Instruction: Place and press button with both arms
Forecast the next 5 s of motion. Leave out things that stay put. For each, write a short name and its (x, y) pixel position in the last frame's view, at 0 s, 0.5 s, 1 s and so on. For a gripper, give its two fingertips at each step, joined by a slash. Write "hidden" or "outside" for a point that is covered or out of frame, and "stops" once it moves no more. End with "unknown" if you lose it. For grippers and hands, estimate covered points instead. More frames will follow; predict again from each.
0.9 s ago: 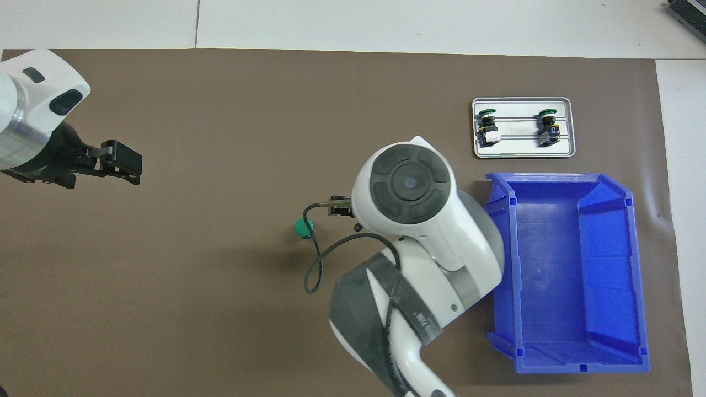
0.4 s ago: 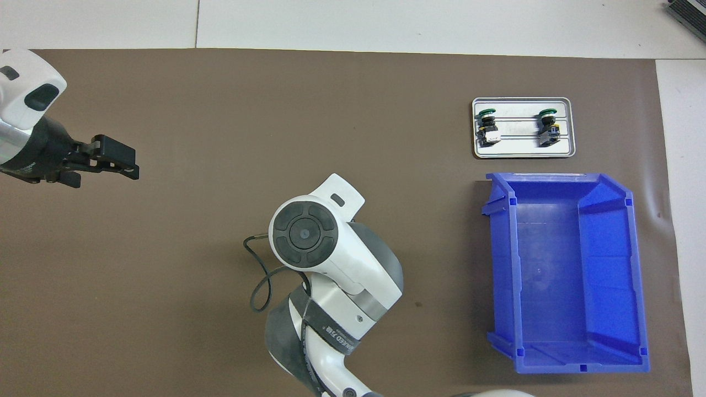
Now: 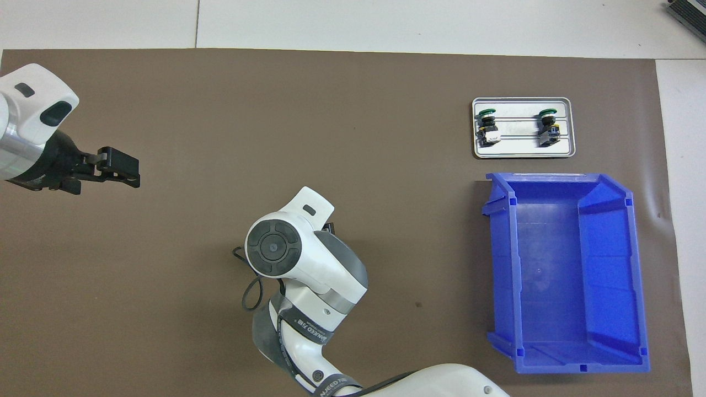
green push button: hidden hidden hidden hidden hidden hidden (531, 159) (567, 213) (560, 222) hidden (549, 228)
robot's left gripper: (133, 180)/(77, 187) (131, 171)/(75, 179) (121, 169)/(64, 176) (102, 171)/(39, 178) (96, 173)/(32, 179) (97, 178)/(33, 177) (92, 182)/(28, 182) stops
robot's right gripper: (319, 230)/(279, 236) (322, 230)/(286, 237) (310, 230)/(296, 232) (310, 228)/(297, 230) (333, 193)/(318, 194) (478, 149)/(460, 150) (578, 187)/(561, 189) (567, 224)/(553, 226) (553, 228)/(540, 229) (574, 218)/(540, 219) (647, 205)/(593, 201)

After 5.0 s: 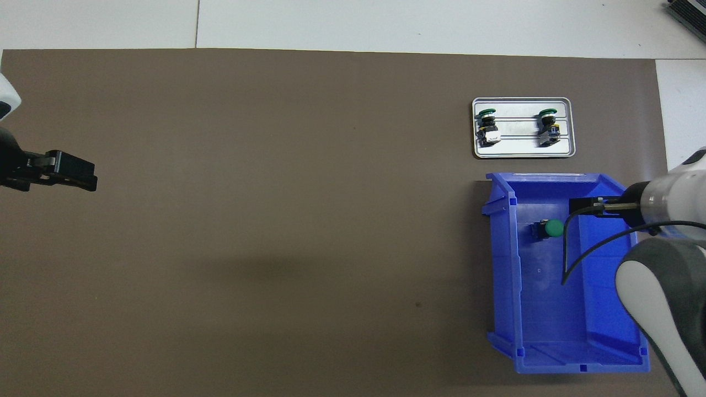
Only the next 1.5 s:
robot's right gripper: (652, 205)/(597, 200) outside/(648, 191) (695, 199)/(632, 191) outside/(644, 202)

